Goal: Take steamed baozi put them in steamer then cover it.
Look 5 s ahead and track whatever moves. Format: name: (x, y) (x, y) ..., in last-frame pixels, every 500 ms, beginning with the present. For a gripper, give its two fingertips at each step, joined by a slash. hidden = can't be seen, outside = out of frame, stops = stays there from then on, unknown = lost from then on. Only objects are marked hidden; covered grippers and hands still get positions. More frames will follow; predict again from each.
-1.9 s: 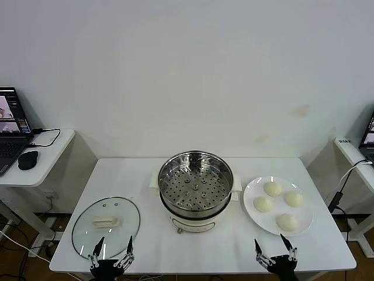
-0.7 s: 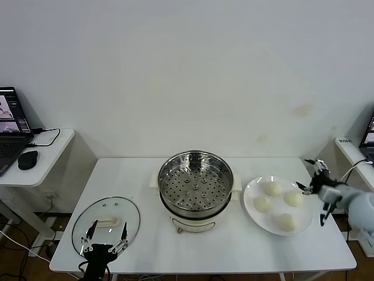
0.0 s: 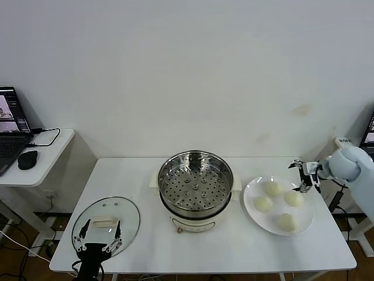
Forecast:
white baozi: (273, 188) (273, 188) (273, 188) (273, 187) (273, 180) (273, 172) (251, 143) (210, 154) (196, 166) (194, 169) (195, 169)
robot's left gripper: (89, 206)/(119, 208) (86, 206)/(116, 208) (84, 206)/(114, 207) (83, 206)/(114, 208) (83, 204)/(114, 206) (84, 199)/(115, 201) (82, 196)/(113, 198) (74, 198)/(107, 198) (70, 198)/(103, 198) stops
robot's right gripper: (287, 165)/(292, 185) (278, 171)/(284, 190) (274, 172)/(280, 190) (274, 176)/(278, 189) (273, 173)/(277, 186) (271, 150)/(276, 164) (232, 130)/(239, 146) (199, 146)/(210, 158) (187, 159)/(200, 167) (188, 161)/(203, 167) (192, 152)/(210, 162)

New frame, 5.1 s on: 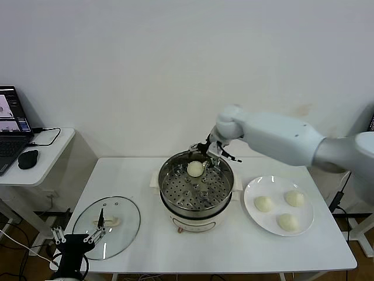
white baozi: (263, 204) (263, 204) (263, 204) (263, 204) (263, 204) (263, 203) (264, 199) (261, 178) (238, 161) (204, 170) (176, 180)
robot's right gripper: (196, 148)/(214, 160) (245, 147)/(258, 167) (276, 175)/(285, 198) (275, 184)/(282, 206) (266, 187)/(272, 208) (263, 190)/(267, 205) (265, 188)/(268, 202) (263, 155)/(266, 171) (218, 140)/(220, 157) (184, 156)/(184, 172) (178, 168)/(178, 184)

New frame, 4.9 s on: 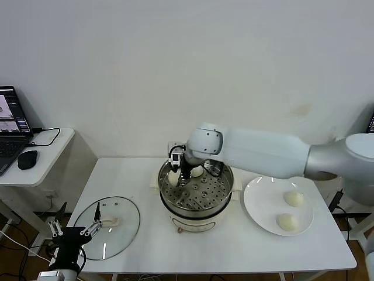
white baozi: (287, 222) (287, 222) (287, 222) (287, 222) (287, 222) (287, 222) (287, 220) (288, 212) (276, 187) (246, 165) (212, 178)
robot's left gripper: (66, 189)/(99, 189) (67, 188)/(100, 188) (71, 186)/(103, 186) (73, 188)/(106, 189) (75, 191)/(107, 192) (72, 193)/(104, 194) (71, 193)/(104, 194) (71, 193)/(103, 194) (72, 191)/(105, 192) (67, 192)/(100, 193) (60, 193)/(94, 192)
robot's right gripper: (178, 166)/(178, 182) (179, 165)/(179, 186) (212, 148)/(216, 170) (270, 168)/(278, 192) (291, 196)/(300, 220) (290, 204)/(298, 227) (287, 207)/(293, 226) (288, 204)/(292, 219) (276, 166)/(279, 181) (228, 144)/(234, 159) (196, 168)/(208, 180)

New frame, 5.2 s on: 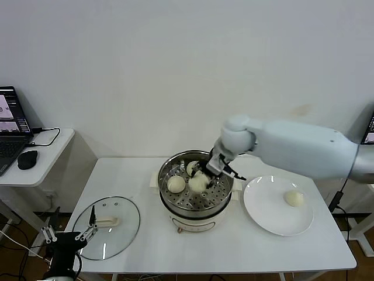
white baozi: (198, 183) (196, 196) stops
white baozi: (294, 198) (294, 198) (294, 198) (294, 198) (294, 198) (294, 198) (294, 198) (294, 198) (294, 198) (291, 182) (279, 165)
robot's left gripper: (58, 193)/(93, 192) (57, 195)/(92, 193) (58, 193)/(93, 192) (64, 190)/(98, 189) (72, 187)/(105, 188) (72, 190)/(105, 190) (70, 191)/(103, 192) (71, 191)/(103, 192) (71, 192)/(103, 193) (72, 191)/(105, 191) (75, 188)/(107, 189)
robot's right gripper: (192, 177)/(206, 186) (189, 193)/(206, 197) (185, 185)/(208, 190) (219, 155)/(238, 171) (276, 163)/(287, 185) (301, 175)/(307, 197) (303, 179)/(307, 200) (296, 182)/(299, 202) (295, 184)/(297, 199) (297, 178)/(299, 191) (277, 146)/(279, 161)

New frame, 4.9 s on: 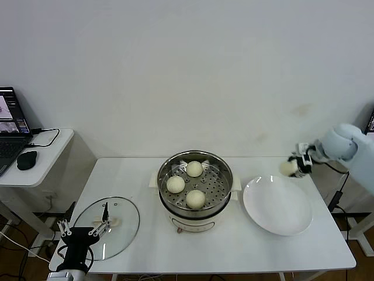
white baozi: (288, 168) (243, 153) (216, 169) (214, 180) stops
robot's left gripper: (75, 189)/(107, 190) (74, 189)/(106, 189) (71, 188)/(104, 188) (71, 187)/(104, 187) (71, 186)/(105, 186) (75, 186)/(107, 186) (83, 188)/(114, 189) (83, 193)/(113, 197) (84, 207)/(100, 221) (92, 205)/(99, 220) (96, 199)/(100, 213)
robot's right gripper: (285, 152)/(287, 166) (239, 141)/(241, 157) (217, 159)/(219, 174) (215, 168)/(216, 183) (214, 162)/(214, 183) (214, 144)/(210, 167) (222, 120)/(205, 139) (292, 173)/(267, 179) (320, 200)/(293, 201) (322, 211)/(294, 211) (326, 216)/(298, 215)

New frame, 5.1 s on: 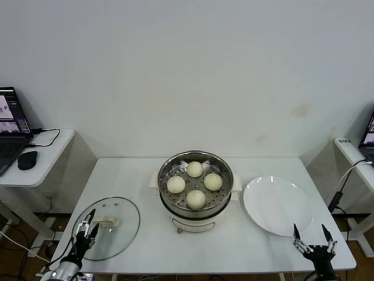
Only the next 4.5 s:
glass lid with cream handle: (106, 228) (106, 228) (103, 226) (100, 224) (98, 211) (98, 182) (144, 177) (180, 178) (195, 179) (195, 180)
robot's left gripper: (97, 197)/(100, 212) (102, 191)/(105, 206) (104, 187)/(107, 200) (104, 191)/(106, 196) (95, 181)/(95, 182) (97, 146)/(98, 147) (145, 140)/(146, 142) (182, 140)/(182, 142) (198, 143)/(198, 145) (199, 145)/(199, 146)
robot's right gripper: (326, 217)/(298, 216) (325, 219)/(298, 218) (324, 220)/(296, 219) (323, 219)/(296, 218) (321, 219)/(294, 219) (319, 218)/(292, 218) (311, 214)/(284, 215) (304, 214)/(278, 216) (301, 215)/(275, 217) (299, 216)/(273, 219)

